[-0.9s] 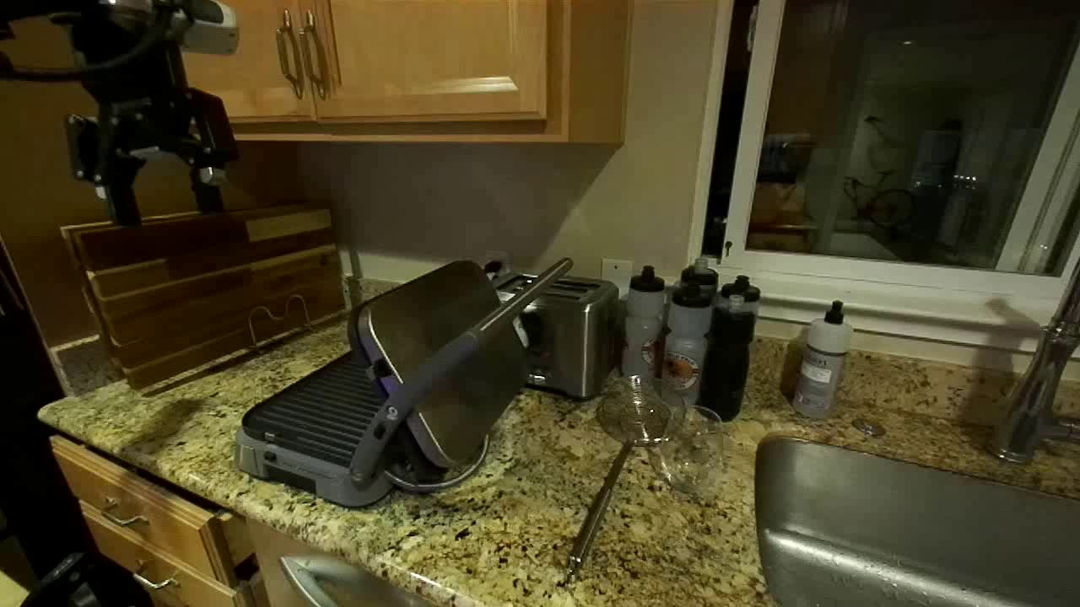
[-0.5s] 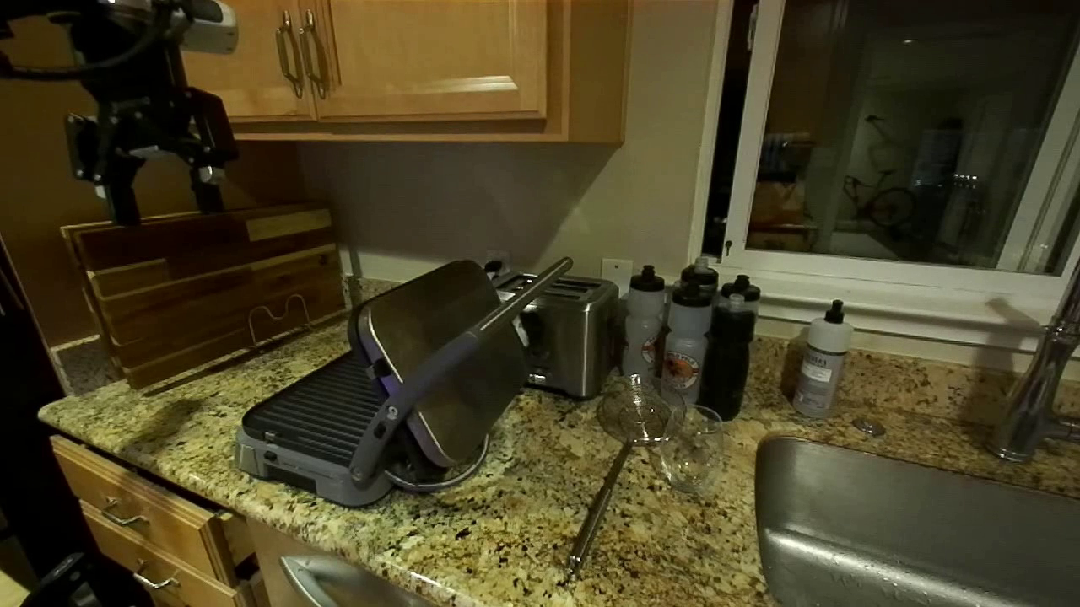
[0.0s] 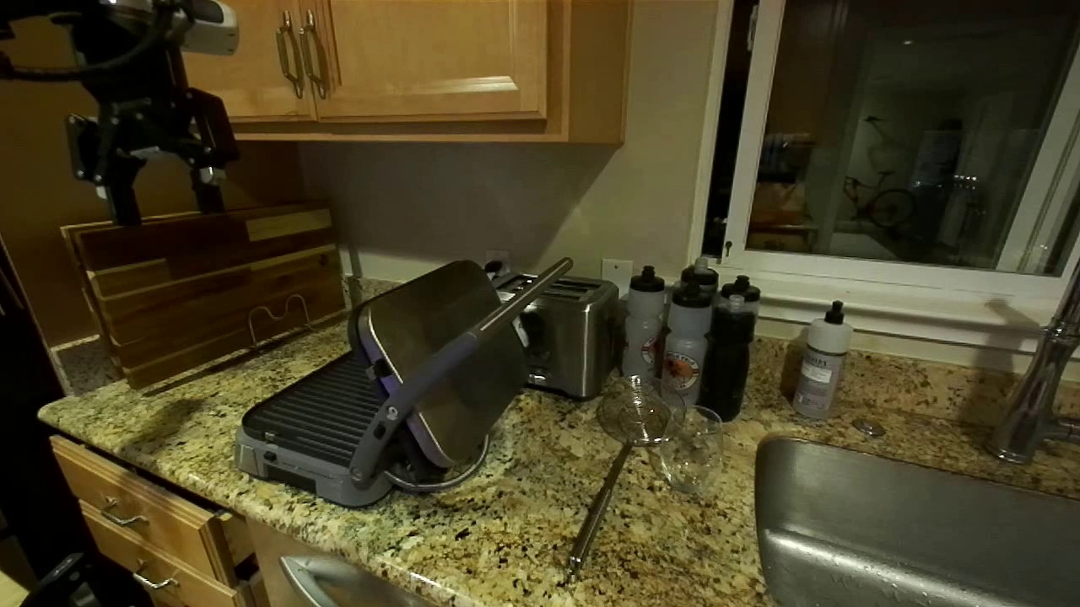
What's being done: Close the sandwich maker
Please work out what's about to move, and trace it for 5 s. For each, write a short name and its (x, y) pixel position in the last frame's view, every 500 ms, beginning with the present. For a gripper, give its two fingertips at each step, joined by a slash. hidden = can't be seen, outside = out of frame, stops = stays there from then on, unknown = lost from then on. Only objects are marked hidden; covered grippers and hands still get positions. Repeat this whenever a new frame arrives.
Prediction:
black robot gripper: (128, 224)/(211, 212) (234, 226)/(315, 211) (300, 237)/(381, 227) (357, 246)/(436, 238) (408, 253)/(485, 245) (457, 278)/(531, 271) (493, 306)/(561, 300) (510, 315)/(557, 312) (518, 314)/(535, 315) (513, 310)/(529, 313) (509, 307)/(524, 311)

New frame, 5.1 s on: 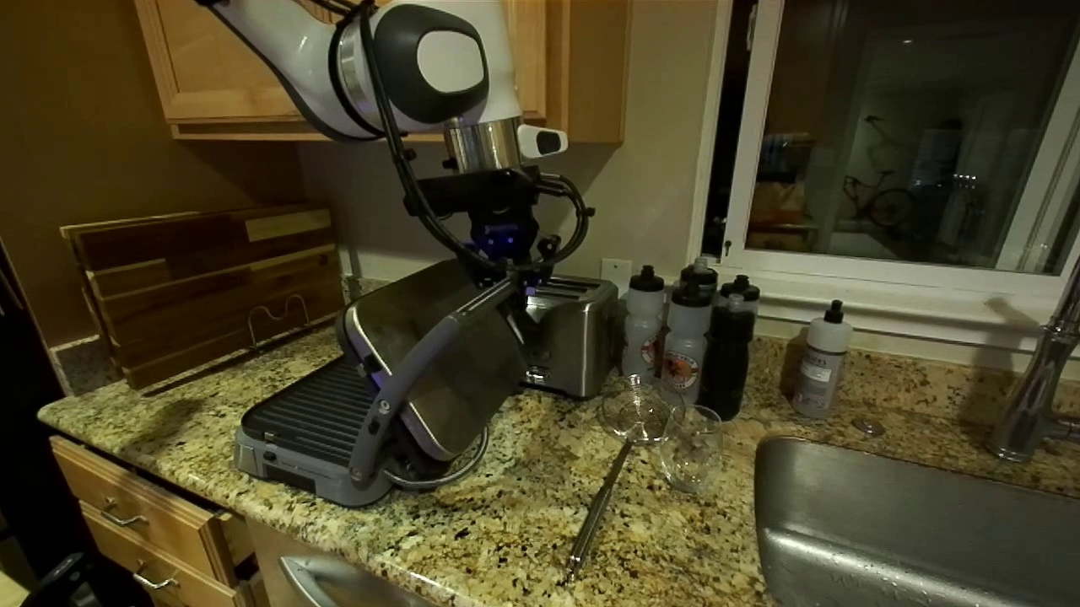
silver sandwich maker lid: (435, 356) (435, 355) (422, 349) (395, 345) (371, 353) (360, 358) (358, 363) (353, 378) stops
black robot gripper: (508, 307)/(523, 310) (506, 306)/(521, 310) (481, 293)/(494, 298) (422, 270)/(434, 275) (356, 279)/(367, 284) (324, 290)/(335, 295) (315, 302)/(326, 307) (301, 330)/(313, 335) (310, 327)/(324, 332) (288, 330)/(340, 329) (254, 304)/(318, 300)

